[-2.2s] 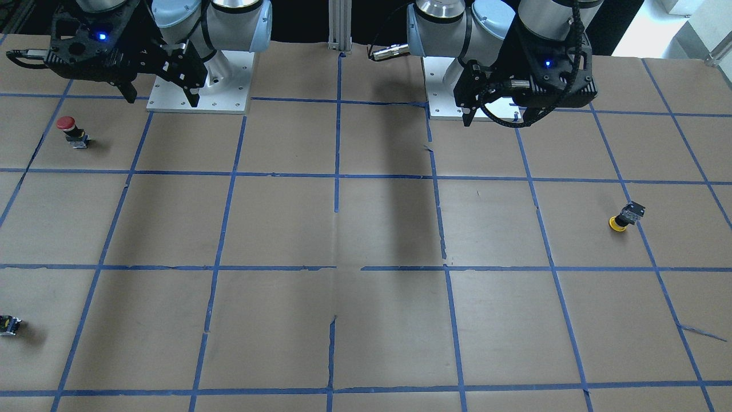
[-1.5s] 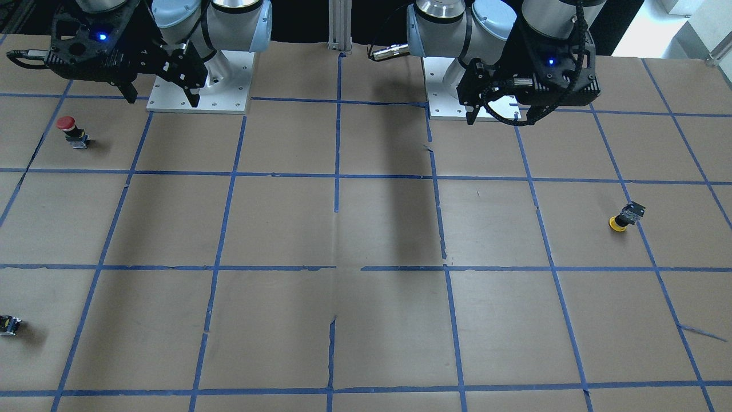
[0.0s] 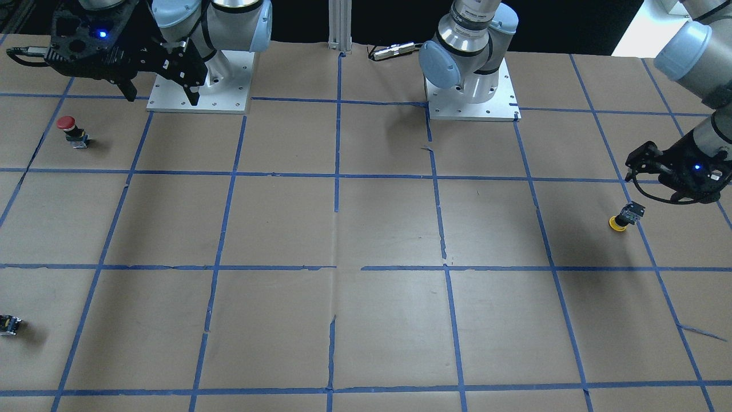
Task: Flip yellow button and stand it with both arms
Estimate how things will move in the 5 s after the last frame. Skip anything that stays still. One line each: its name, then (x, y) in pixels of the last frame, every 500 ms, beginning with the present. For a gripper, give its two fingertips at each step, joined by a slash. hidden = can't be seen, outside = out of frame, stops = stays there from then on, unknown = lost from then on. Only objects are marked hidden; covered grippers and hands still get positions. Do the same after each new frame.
yellow push button: (626, 217) (626, 217) (626, 217) (626, 217) (626, 217) (593, 200) (554, 179) (498, 152) (411, 116) (348, 87) (319, 67)
robot's left gripper: (669, 203)/(629, 182) (661, 219)/(625, 196) (651, 219)/(616, 197) (648, 222)/(614, 204) (642, 218)/(617, 206) (640, 213)/(623, 205) (602, 201)/(586, 189) (501, 150)/(491, 130) (396, 113)/(390, 87) (332, 91)/(328, 60) (309, 71)/(302, 40)
robot's right gripper: (193, 102)/(136, 98) (193, 102)/(136, 98) (194, 102)/(136, 98) (195, 102)/(137, 99) (194, 102)/(136, 99) (194, 103)/(136, 103) (190, 109)/(133, 107) (198, 109)/(154, 100) (222, 116)/(200, 94) (232, 109)/(227, 77) (239, 101)/(246, 62)

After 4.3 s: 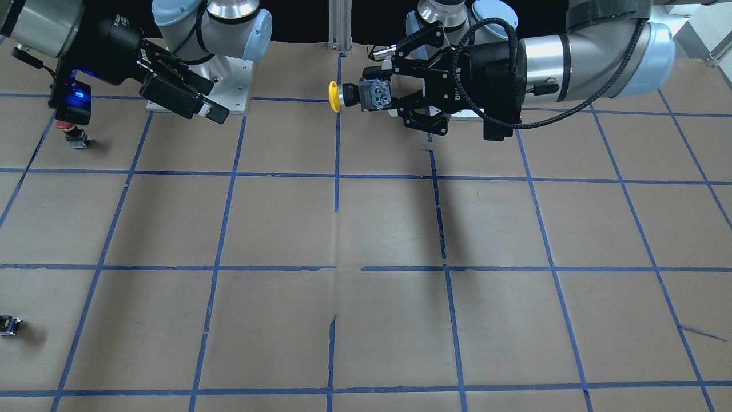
yellow push button: (359, 95) (330, 75) (301, 55) (278, 38) (275, 36) (271, 28) (268, 23) (266, 22) (265, 20) (243, 39) (213, 68)
robot's left gripper: (354, 99)/(349, 70) (314, 81)/(308, 50) (298, 60)/(291, 28) (286, 48)/(279, 15) (284, 46)/(277, 12) (279, 39)/(272, 5) (277, 32)/outside (277, 27)/outside (285, 37)/outside (304, 55)/outside (366, 117)/(334, 75)
robot's right gripper: (228, 114)/(217, 86) (238, 104)/(241, 66) (238, 97)/(249, 55) (233, 85)/(251, 40) (237, 68)/(256, 24) (243, 64)/(261, 20) (253, 54)/(263, 31) (253, 48)/(262, 29) (251, 47)/(260, 28) (210, 64)/(223, 46) (176, 92)/(188, 78)

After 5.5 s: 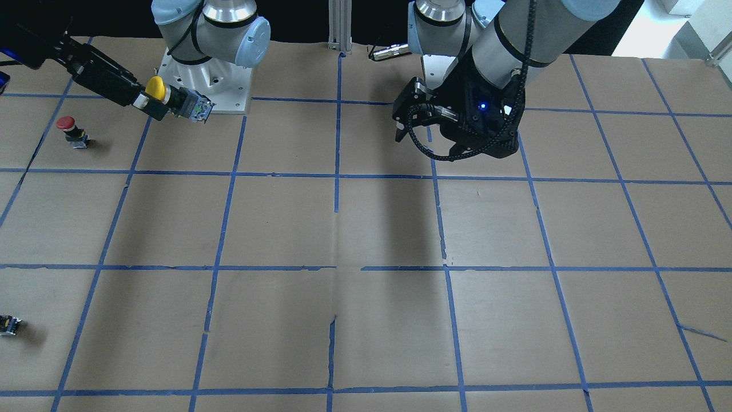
yellow push button: (180, 100) (141, 110) (105, 132) (68, 156) (50, 179) (41, 201) (39, 206) (39, 209) (42, 211) (46, 214) (48, 215)
robot's left gripper: (448, 156)/(400, 138) (511, 155)/(457, 148) (513, 156)/(460, 150) (499, 158)/(448, 155) (485, 161)/(436, 160) (484, 165)/(432, 164) (511, 163)/(458, 158) (525, 148)/(470, 141) (528, 148)/(473, 139) stops
robot's right gripper: (166, 114)/(163, 107) (138, 116)/(122, 117) (112, 134)/(92, 142) (86, 151)/(68, 163) (64, 170)/(50, 184) (55, 190)/(46, 205) (48, 195)/(41, 211) (52, 197)/(45, 212) (55, 198)/(49, 214) (56, 189)/(43, 223) (51, 183)/(29, 221)

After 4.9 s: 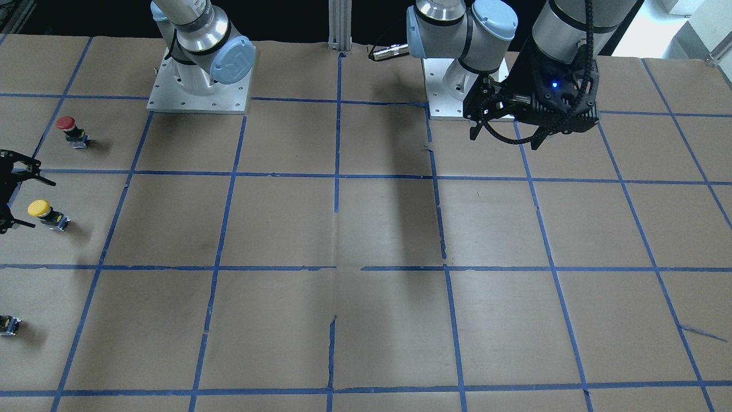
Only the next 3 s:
robot's right gripper: (54, 186)/(36, 223) (43, 170)/(9, 208) (95, 138)/(46, 164) (159, 120)/(105, 122) (203, 107)/(152, 97) (205, 98)/(154, 85) (205, 100)/(154, 87)

